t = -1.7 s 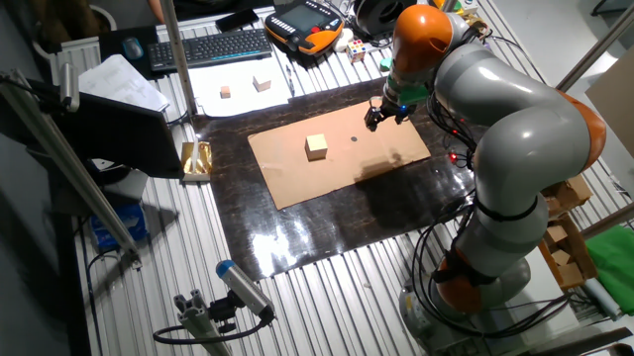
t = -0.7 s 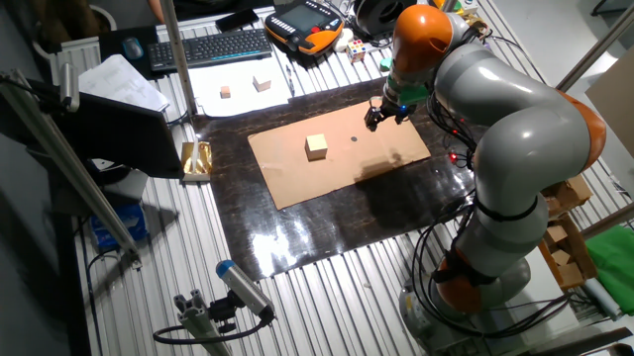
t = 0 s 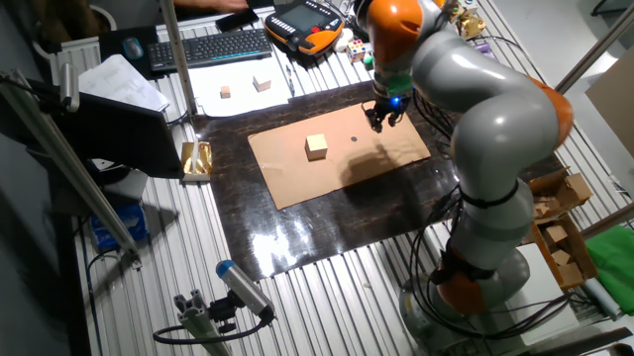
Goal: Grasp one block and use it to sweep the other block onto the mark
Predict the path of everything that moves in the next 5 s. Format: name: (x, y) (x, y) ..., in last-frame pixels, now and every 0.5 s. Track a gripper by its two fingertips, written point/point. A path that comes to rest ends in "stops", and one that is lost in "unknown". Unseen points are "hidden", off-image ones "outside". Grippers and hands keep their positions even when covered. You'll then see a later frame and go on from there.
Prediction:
gripper: (377, 129)/(389, 124) (382, 127)/(383, 127) (383, 127)/(383, 127) (383, 127)/(383, 127) (383, 127)/(383, 127) (383, 127)/(383, 127) (377, 127)/(381, 126) (351, 124)/(365, 122) (331, 138)/(350, 136) (317, 143)/(339, 139) (317, 143)/(339, 139)

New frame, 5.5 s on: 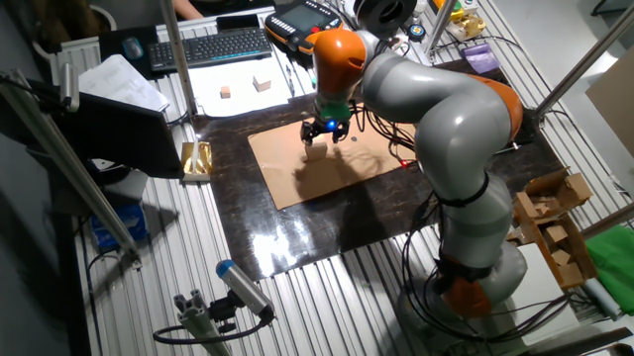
large wooden block: (316, 147) (316, 147) (316, 147) (316, 147) (316, 147) (317, 146) (320, 141) (327, 135) (342, 131) (353, 130) (354, 136)
gripper: (309, 142)/(333, 139) (308, 142)/(332, 139) (306, 144)/(331, 141) (305, 145)/(330, 143) (305, 146)/(329, 144) (306, 147)/(328, 145) (309, 146)/(327, 143) (319, 137)/(338, 133) (335, 135)/(353, 130) (342, 135)/(360, 131) (345, 137)/(362, 134)

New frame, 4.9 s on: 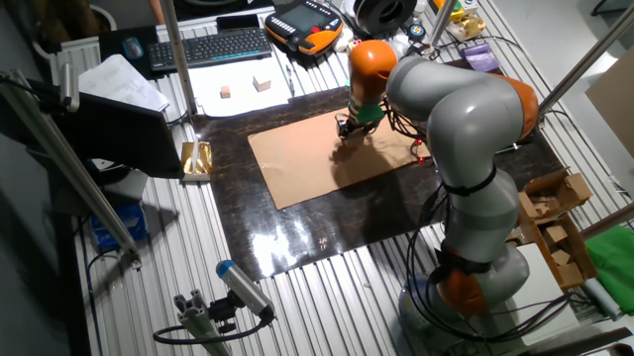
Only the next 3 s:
gripper: (344, 136)/(362, 133) (343, 138)/(361, 135) (345, 139)/(362, 136) (344, 138)/(365, 135) (338, 133)/(361, 130) (334, 135)/(345, 134) (332, 140)/(333, 140)

